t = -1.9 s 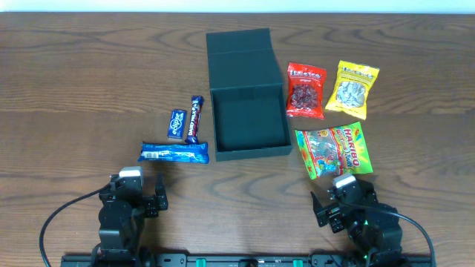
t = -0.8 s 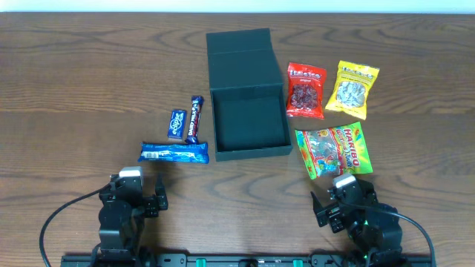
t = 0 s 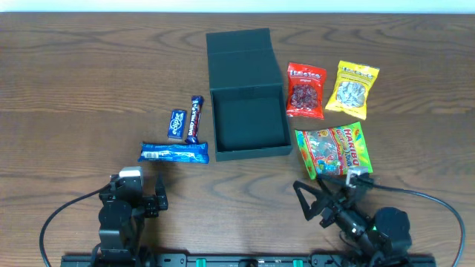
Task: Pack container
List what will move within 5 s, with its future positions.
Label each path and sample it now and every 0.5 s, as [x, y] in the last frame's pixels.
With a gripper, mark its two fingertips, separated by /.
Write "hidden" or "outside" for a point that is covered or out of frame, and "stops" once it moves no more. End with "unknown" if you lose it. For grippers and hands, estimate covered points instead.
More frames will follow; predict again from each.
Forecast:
green Haribo candy bag: [334, 151] [334, 151] [334, 151] [334, 151] [334, 151] [331, 153] [327, 127] [267, 102] [223, 111] [240, 108] [242, 119]
right gripper: [295, 183]/[321, 175] [298, 171]/[325, 174] [319, 161]/[325, 139] [334, 174]/[311, 132] [329, 168]/[312, 134] [327, 163]/[314, 139] [323, 143]/[318, 128] [278, 128]/[276, 116] [236, 136]/[231, 126] [238, 131]/[235, 121] [235, 136]/[235, 119]

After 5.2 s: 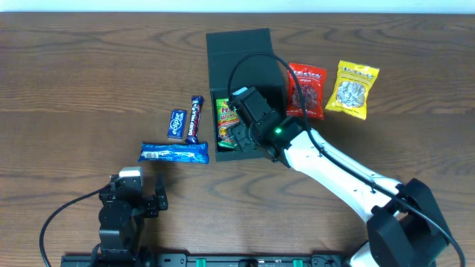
long blue cookie pack: [174, 153] [174, 153] [174, 153] [174, 153] [174, 153] [174, 153] [174, 153] [174, 153] [174, 155] [174, 160] [192, 151]
left gripper: [113, 177]/[160, 175] [120, 173]/[168, 175] [128, 170]/[175, 175] [135, 161]/[181, 171] [142, 125]/[174, 152] [150, 107]/[167, 144] [158, 116]/[158, 152] [167, 125]/[148, 160] [169, 134]/[145, 165] [162, 145]/[151, 165] [181, 140]/[174, 156]
right gripper: [233, 139]/[235, 119] [248, 165]/[245, 145] [263, 191]/[255, 171] [275, 212]/[262, 191] [274, 210]/[261, 189] [273, 209]/[261, 189] [274, 210]/[261, 189] [275, 211]/[262, 190] [275, 211]/[262, 191] [275, 211]/[262, 191] [287, 215]/[272, 189]

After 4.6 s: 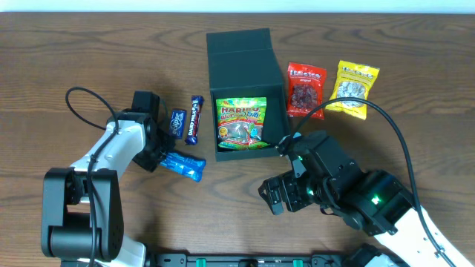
long blue cookie pack: [174, 161] [197, 149] [220, 137] [241, 126] [254, 124] [268, 121] [273, 120] stops
left gripper: [160, 148]/[152, 165] [186, 138]/[179, 154] [212, 128]/[207, 143] [235, 119]/[233, 132] [250, 112]/[255, 124] [266, 105]/[277, 116] [247, 100]/[260, 108] [207, 96]/[218, 100] [208, 101]/[220, 106] [210, 102]/[221, 107] [212, 102]/[222, 108]
right gripper: [275, 211]/[262, 191] [290, 215]/[275, 188] [305, 219]/[287, 186] [316, 223]/[298, 185] [317, 224]/[298, 186] [317, 225]/[298, 187] [319, 223]/[301, 186] [321, 220]/[305, 182] [300, 135]/[303, 110] [318, 117]/[325, 92] [334, 101]/[344, 78]

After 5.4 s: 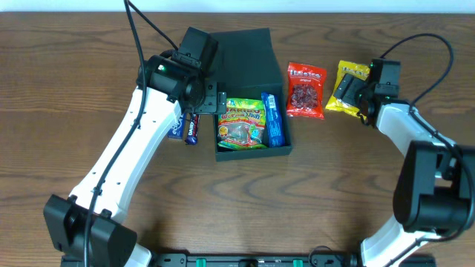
yellow Hacks candy bag: [353, 90] [355, 86] [320, 91] [282, 97] [248, 102] [237, 107] [238, 107] [239, 108] [239, 108] [240, 110] [241, 112]
left gripper: [213, 102]/[223, 108] [214, 103]/[224, 108] [200, 117]/[207, 131] [186, 131]/[188, 155] [174, 144]/[172, 177] [174, 146]/[172, 179] [174, 147]/[171, 181] [173, 149]/[171, 182] [173, 150]/[171, 183] [173, 152]/[170, 185] [173, 153]/[170, 187]
right gripper: [336, 96]/[346, 76] [342, 98]/[349, 83] [317, 102]/[322, 88] [290, 106]/[293, 93] [264, 110]/[265, 97] [249, 111]/[248, 99] [252, 120]/[246, 102] [249, 118]/[239, 100] [246, 116]/[232, 97] [243, 116]/[228, 98] [246, 106]/[231, 89]

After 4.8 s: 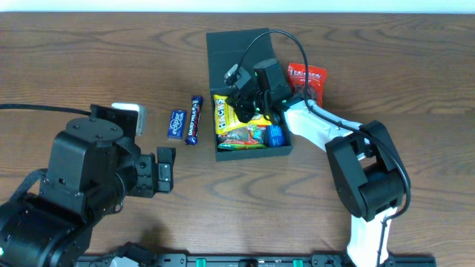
red Hacks candy bag: [306, 90] [306, 90] [306, 90] [306, 88] [307, 86] [307, 81] [308, 64] [286, 74] [252, 111] [248, 122] [244, 133]
right gripper: [243, 118]/[229, 101] [252, 83]/[235, 65] [322, 92]/[318, 61] [316, 93]/[313, 67] [309, 95]/[309, 74] [305, 94]/[306, 76] [310, 84]/[309, 65] [292, 93]/[290, 76] [257, 119]/[257, 107] [251, 127]/[250, 115] [245, 135]/[244, 124]

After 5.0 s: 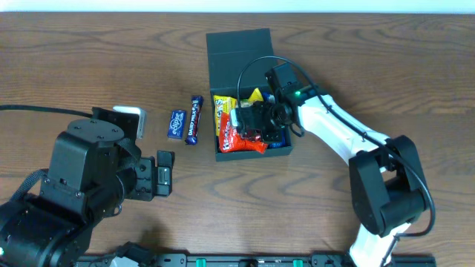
left gripper: [171, 156]/[168, 190] [172, 155]/[169, 189] [172, 154]/[169, 188] [172, 154]/[169, 188] [172, 154]/[169, 188] [172, 154]/[169, 188] [171, 153]/[168, 187] [169, 136]/[170, 170] [200, 102]/[199, 140] [193, 104]/[190, 130] [198, 106]/[196, 128]
right gripper: [245, 135]/[244, 124] [249, 127]/[245, 115] [253, 124]/[246, 111] [253, 137]/[244, 125] [255, 136]/[244, 124] [279, 124]/[267, 104] [293, 124]/[291, 99] [293, 127]/[291, 102] [299, 132]/[298, 106] [319, 148]/[318, 113] [322, 154]/[319, 118]

